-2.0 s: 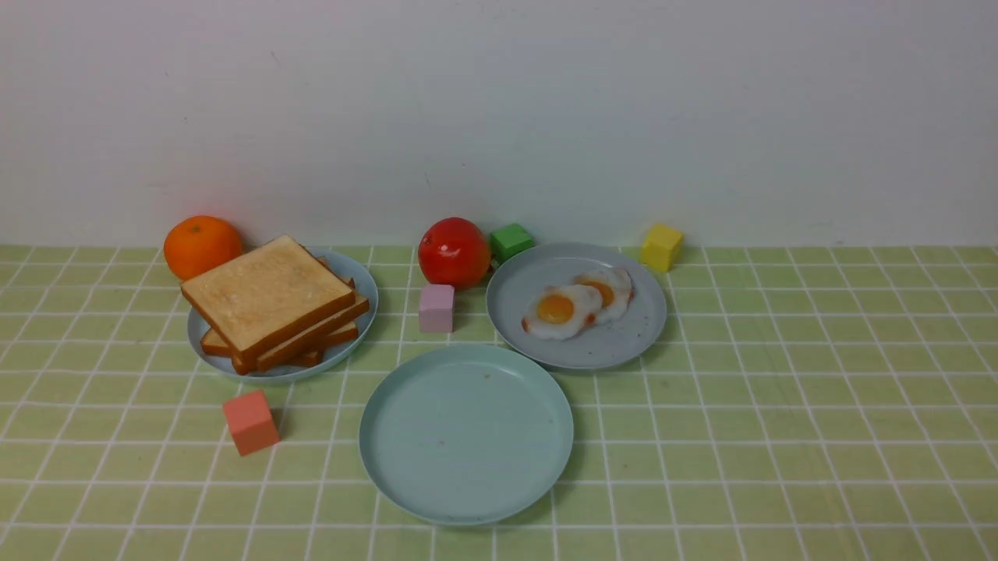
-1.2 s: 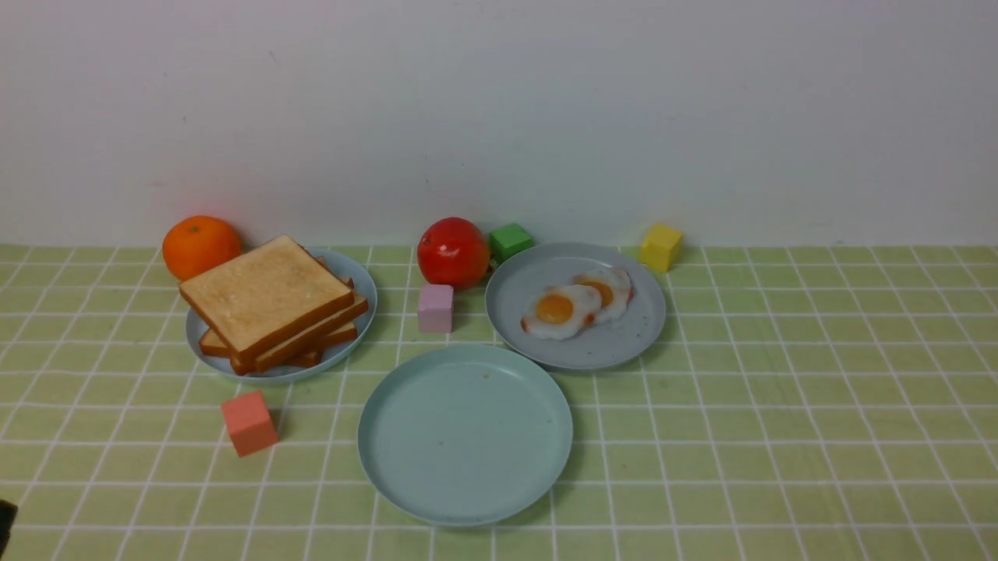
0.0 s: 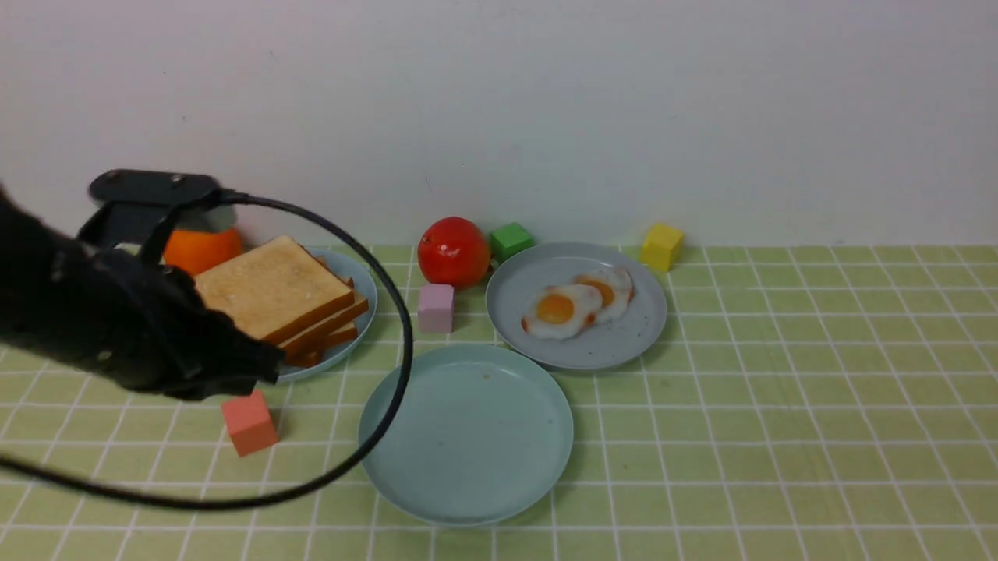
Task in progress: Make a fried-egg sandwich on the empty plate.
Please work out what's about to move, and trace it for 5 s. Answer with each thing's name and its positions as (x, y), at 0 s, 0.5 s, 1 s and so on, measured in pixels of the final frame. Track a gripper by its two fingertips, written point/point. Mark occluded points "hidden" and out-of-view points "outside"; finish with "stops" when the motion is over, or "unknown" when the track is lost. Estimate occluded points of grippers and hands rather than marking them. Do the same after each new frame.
toast slice: (268, 298) (268, 298) (268, 298) (284, 307) (365, 353) (445, 399) (473, 429) stops
robot's left gripper: (247, 377)/(247, 377) (270, 291)/(285, 299) (267, 305)/(302, 331) (275, 319)/(290, 332) (284, 273)/(292, 280) (478, 430)/(484, 439) (479, 422)/(494, 446) (430, 404)/(456, 437) (345, 324)/(345, 324) (221, 417)/(221, 417) (237, 414)/(237, 414)
robot's right gripper: outside outside outside outside outside outside outside outside (745, 382)/(779, 390) (599, 313)/(626, 330) (611, 318)/(644, 324)

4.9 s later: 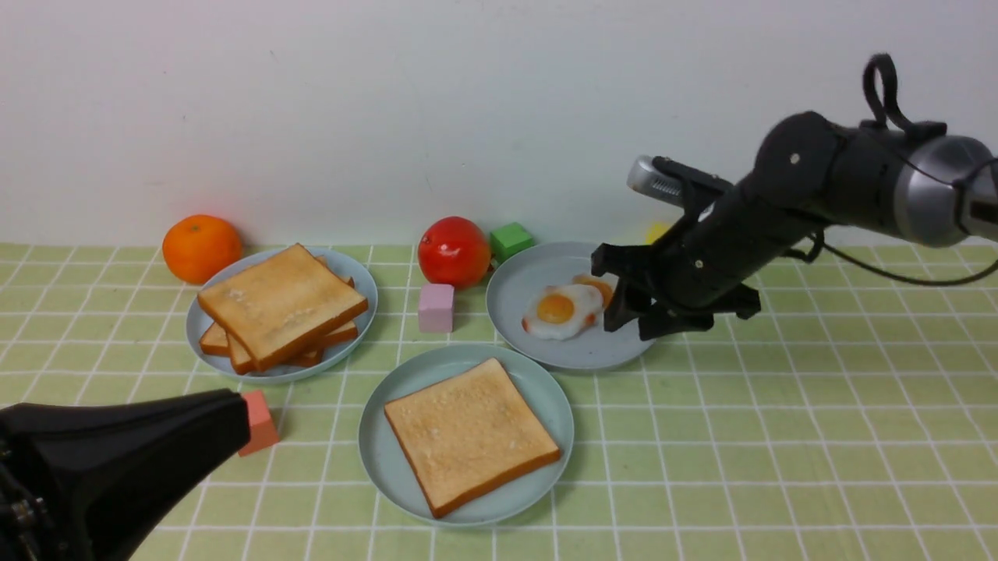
fried egg: (561, 312) (561, 312) (560, 311) (553, 307) (544, 316) (543, 321) (543, 321) (542, 321) (537, 320) stops
robot's left gripper: (237, 414)/(237, 414) (235, 413)/(235, 413) (235, 412)/(235, 412) (235, 412)/(235, 412) (237, 423)/(237, 423) (237, 431)/(237, 431) (237, 431)/(237, 431) (237, 439)/(237, 439) (237, 442)/(237, 443) stops
robot's right gripper: (605, 323)/(638, 330) (578, 322)/(610, 337) (553, 318)/(586, 337) (560, 316)/(582, 328) (572, 322)/(572, 322) (608, 308)/(608, 308) (553, 310)/(593, 320) (540, 308)/(578, 323) (543, 307)/(571, 315) (550, 309)/(564, 312) (568, 340)/(569, 340)

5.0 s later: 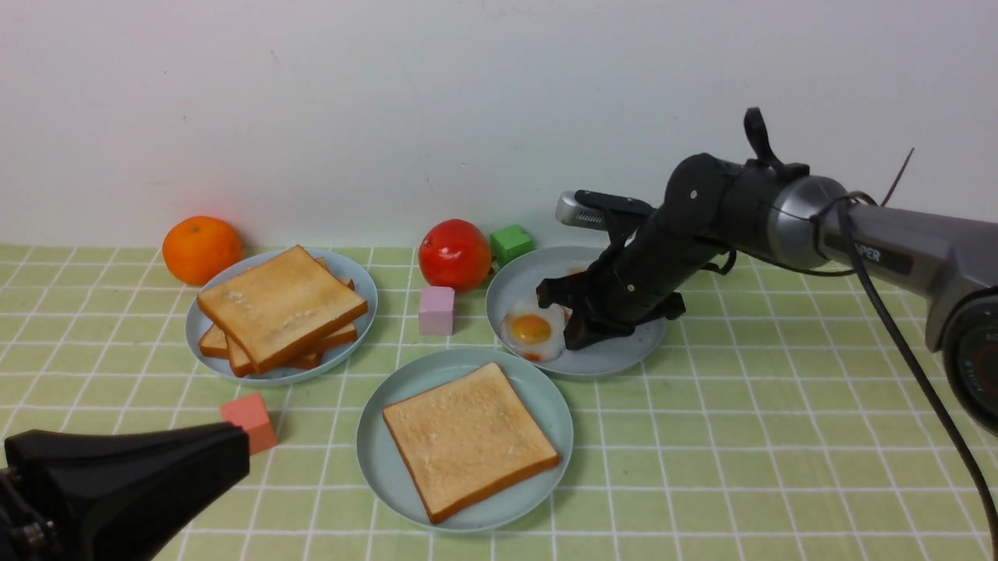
fried egg: (535, 327) (535, 327) (535, 327) (529, 324) (526, 323) (525, 325) (524, 329) (524, 329) (524, 329) (522, 327) (508, 312)
robot's left gripper: (238, 447)/(240, 448) (238, 447)/(240, 449) (238, 447)/(240, 449) (237, 447)/(241, 450) (237, 447)/(241, 450) (236, 446)/(242, 451) (235, 446)/(242, 451) (232, 454)/(240, 461) (229, 471)/(239, 479) (229, 472)/(239, 481) (227, 477)/(238, 487)
robot's right gripper: (568, 340)/(569, 340) (563, 314)/(572, 314) (544, 308)/(572, 313) (540, 310)/(564, 312) (538, 314)/(553, 311) (537, 313)/(556, 309) (547, 321)/(547, 321) (569, 299)/(571, 298) (526, 333)/(574, 344) (495, 340)/(545, 361) (504, 338)/(528, 347)

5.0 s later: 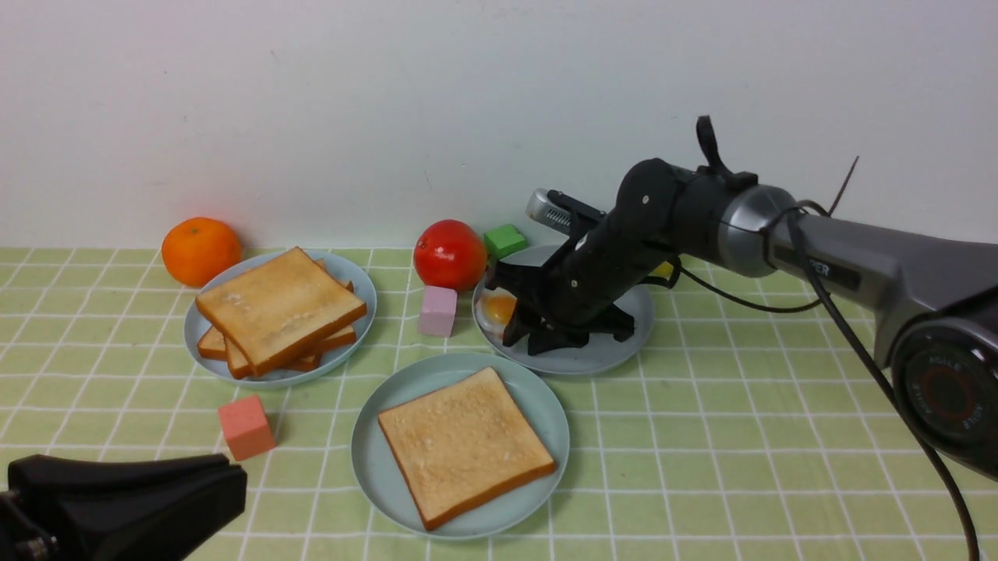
fried egg: (508, 312) (511, 301) (515, 295) (515, 295) (515, 295) (515, 295) (521, 301) (530, 308) (531, 304) (532, 299) (486, 377)
robot's left gripper: (227, 477)/(238, 487) (226, 483)/(238, 493) (224, 480)/(236, 491) (227, 449)/(240, 460) (227, 384)/(240, 394) (229, 402)/(241, 412) stops
robot's right gripper: (504, 338)/(528, 347) (515, 330)/(516, 330) (562, 251)/(564, 251) (533, 260)/(565, 254) (529, 273)/(557, 260) (530, 285)/(554, 268) (531, 286)/(548, 274) (536, 279)/(537, 278) (533, 271)/(534, 271) (547, 249)/(549, 248) (502, 265)/(504, 264)

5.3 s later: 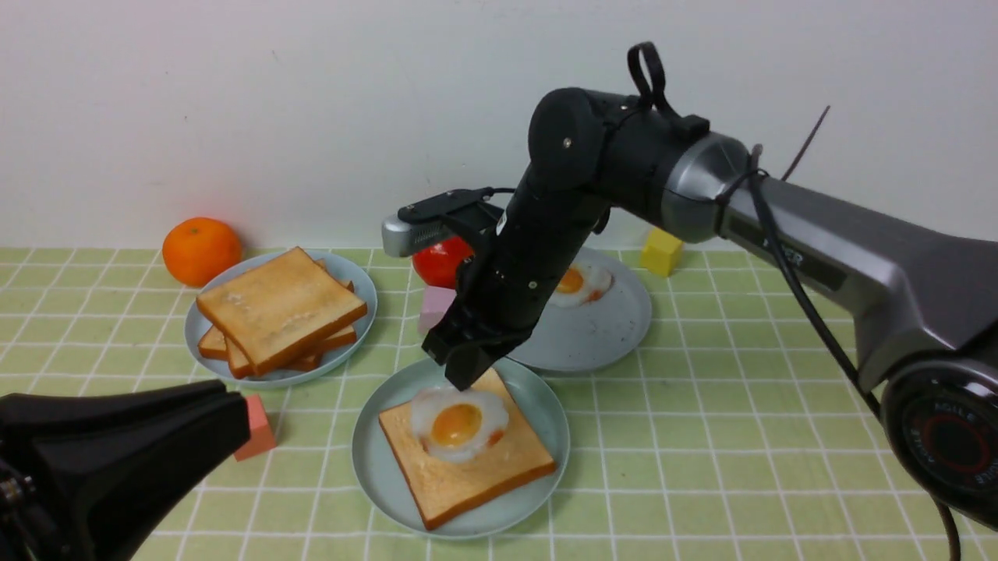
toast slice: (282, 309) (282, 309) (282, 309) (282, 309) (282, 309) (282, 309) (282, 309) (279, 309) (282, 298) (312, 293) (465, 398)
robot's left gripper: (228, 404)/(242, 417) (228, 404)/(242, 417) (226, 412)/(241, 424) (305, 506)/(315, 514) (318, 386)/(318, 386) (303, 316)/(304, 317) (276, 306)/(312, 336) (276, 325)/(307, 357) (283, 311)/(303, 332) (321, 290)/(336, 304) (454, 406)/(464, 427)
robot's right gripper: (456, 375)/(458, 373) (454, 384)/(457, 382) (478, 404)/(498, 391) (613, 188)/(624, 181) (918, 316)/(930, 309) outside outside outside outside outside outside

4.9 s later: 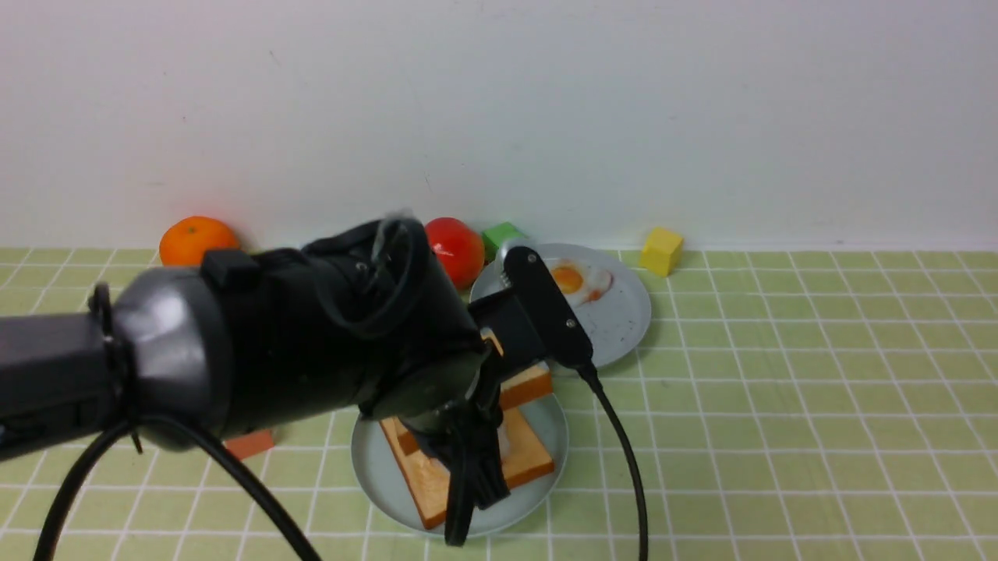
toast slice: (465, 394) (464, 413) (464, 433) (463, 444) stops
robot's left gripper: (452, 399)/(463, 420) (458, 432)/(467, 453) (457, 456)/(466, 477) (444, 435)/(474, 496) (427, 268)/(427, 268) (253, 455)/(253, 455) (272, 540)/(272, 540) (268, 557)/(268, 557) (267, 559)/(267, 559) stops

